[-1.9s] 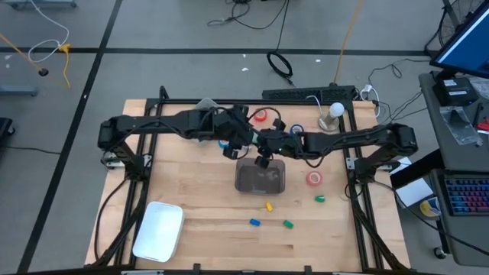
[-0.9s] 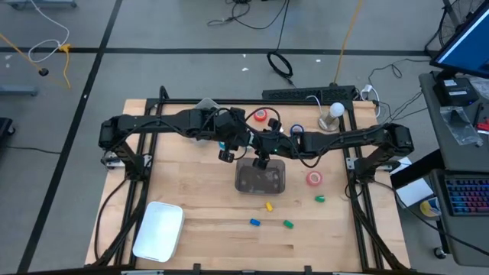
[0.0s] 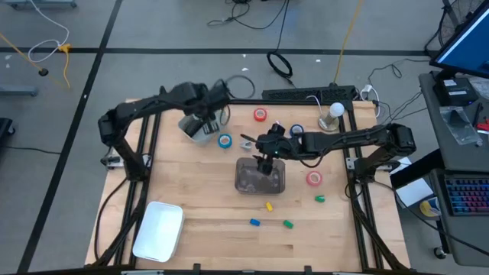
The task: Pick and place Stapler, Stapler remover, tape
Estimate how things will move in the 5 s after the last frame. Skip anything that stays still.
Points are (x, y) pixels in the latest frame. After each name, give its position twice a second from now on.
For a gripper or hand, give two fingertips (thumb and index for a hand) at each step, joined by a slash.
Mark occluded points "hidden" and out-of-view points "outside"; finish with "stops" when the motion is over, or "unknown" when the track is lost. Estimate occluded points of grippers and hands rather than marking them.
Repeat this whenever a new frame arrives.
robot's left gripper: (206, 108)/(209, 114) (204, 109)/(207, 114) (206, 113)/(210, 118) (207, 115)/(211, 119) (206, 117)/(211, 121) (206, 116)/(210, 121) (206, 108)/(209, 114) (227, 124)/(227, 131) (244, 133)/(244, 140) (249, 134)/(248, 140) (250, 131)/(250, 137)
robot's right gripper: (254, 154)/(260, 140) (255, 154)/(261, 140) (255, 154)/(261, 140) (255, 153)/(262, 140) (254, 153)/(261, 140) (253, 153)/(260, 140) (255, 154)/(262, 141) (259, 153)/(265, 140) (274, 145)/(282, 133) (274, 145)/(282, 132) (277, 148)/(285, 137)

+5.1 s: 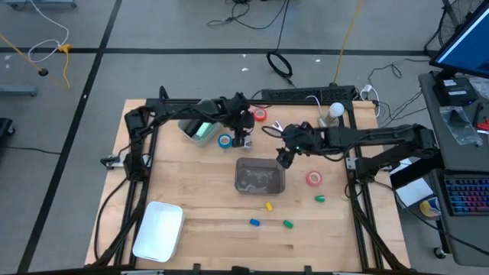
light blue tape roll: (225, 141) (225, 141) (225, 141) (225, 141) (225, 141) (225, 141) (225, 141) (225, 141) (227, 138) (234, 132) (244, 134)
robot's left gripper: (251, 129)/(251, 134) (258, 109)/(258, 115) (259, 108)/(259, 114) (259, 113)/(259, 119) (252, 117)/(252, 122) (229, 128)/(230, 132) (227, 133)/(226, 138) (224, 134)/(222, 139) (226, 139)/(226, 140) (231, 128)/(231, 129) (247, 128)/(247, 130)
robot's right gripper: (277, 149)/(286, 138) (275, 149)/(284, 139) (274, 147)/(283, 137) (274, 146)/(283, 137) (274, 146)/(283, 137) (274, 147)/(283, 137) (274, 148)/(283, 137) (274, 148)/(282, 137) (274, 148)/(282, 137) (271, 147)/(279, 136) (256, 142)/(261, 125)

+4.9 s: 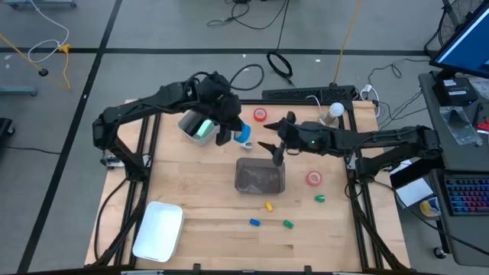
light blue tape roll: (242, 133) (247, 137) (245, 150) (194, 176) hidden hidden hidden hidden (171, 222) stops
robot's left gripper: (245, 126)/(245, 128) (247, 132)/(248, 133) (247, 148)/(247, 149) (185, 172)/(187, 173) (161, 214)/(163, 215) (160, 216)/(162, 217) (161, 218)/(166, 220) (165, 218)/(173, 220) (185, 179)/(190, 181) (184, 158)/(189, 160) (184, 154)/(189, 155)
robot's right gripper: (258, 142)/(264, 127) (257, 144)/(263, 126) (257, 147)/(263, 129) (258, 146)/(263, 129) (258, 142)/(264, 125) (258, 142)/(264, 125) (258, 142)/(264, 125) (258, 132)/(265, 115) (254, 104)/(262, 93) (256, 107)/(264, 100) (261, 109)/(271, 105)

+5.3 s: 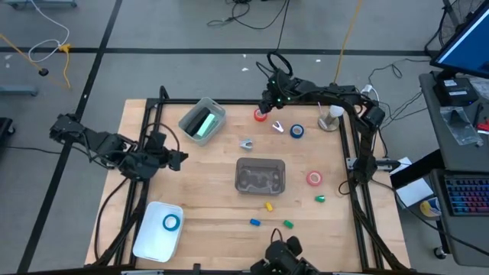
dark blue tape roll: (296, 131) (296, 131) (296, 131) (297, 131) (297, 132) (296, 129) (281, 112) (260, 115) (253, 124) (247, 128) (241, 130)
robot's left gripper: (184, 153)/(190, 155) (187, 150)/(192, 152) (188, 149)/(193, 151) (188, 147)/(194, 150) (188, 147)/(194, 150) (188, 147)/(194, 150) (202, 138)/(206, 143) (229, 134)/(232, 141) (242, 133)/(244, 140) (246, 130)/(247, 137) (247, 131)/(248, 138)
robot's right gripper: (262, 108)/(272, 105) (261, 114)/(270, 110) (280, 125)/(290, 120) (294, 129)/(303, 122) (301, 137)/(310, 132) (305, 132)/(307, 131) (281, 104)/(281, 103) (253, 114)/(254, 113) (247, 123)/(247, 122) (247, 123)/(247, 122) (237, 128)/(237, 127)

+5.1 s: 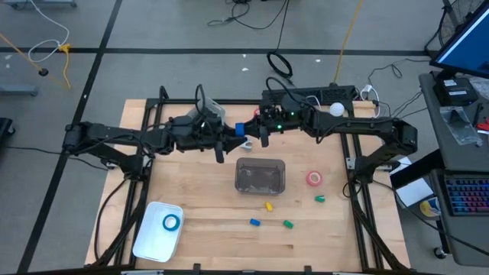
dark blue tape roll: (240, 130) (233, 136) (212, 145) hidden hidden hidden hidden hidden hidden (164, 218) (164, 218)
robot's left gripper: (247, 132)/(248, 138) (244, 143)/(244, 144) (213, 165)/(214, 165) (161, 205)/(163, 205) (163, 218)/(164, 218) (162, 219)/(164, 220) (162, 219)/(166, 221) (161, 219)/(167, 222) (161, 219)/(168, 221) (193, 178)/(196, 180) (214, 127)/(216, 129)
robot's right gripper: (237, 128)/(237, 128) (240, 135)/(240, 131) (246, 145)/(247, 140) (247, 138)/(248, 133) (248, 136)/(248, 131) (248, 136)/(248, 131) (248, 136)/(248, 131) (247, 136)/(248, 131) (248, 136)/(248, 131) (249, 135)/(250, 130) (271, 122)/(273, 118)

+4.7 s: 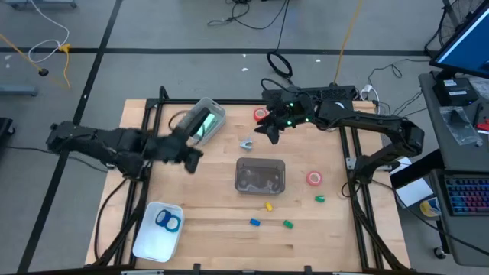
hand on the left: outside outside outside outside outside outside (235, 266)/(242, 255) (235, 265)/(242, 254) (229, 260)/(236, 251) (232, 252)/(241, 243) (236, 249)/(246, 241)
robot's left gripper: (203, 151)/(205, 153) (229, 112)/(231, 114) (258, 85)/(260, 88) (259, 104)/(261, 106) (261, 105)/(263, 107) (255, 106)/(258, 113) (259, 112)/(259, 120) (260, 112)/(259, 121) (254, 112)/(253, 120) (255, 109)/(252, 117) (258, 107)/(256, 112)
robot's right gripper: (255, 130)/(258, 124) (287, 116)/(287, 116) (297, 117)/(297, 117) stops

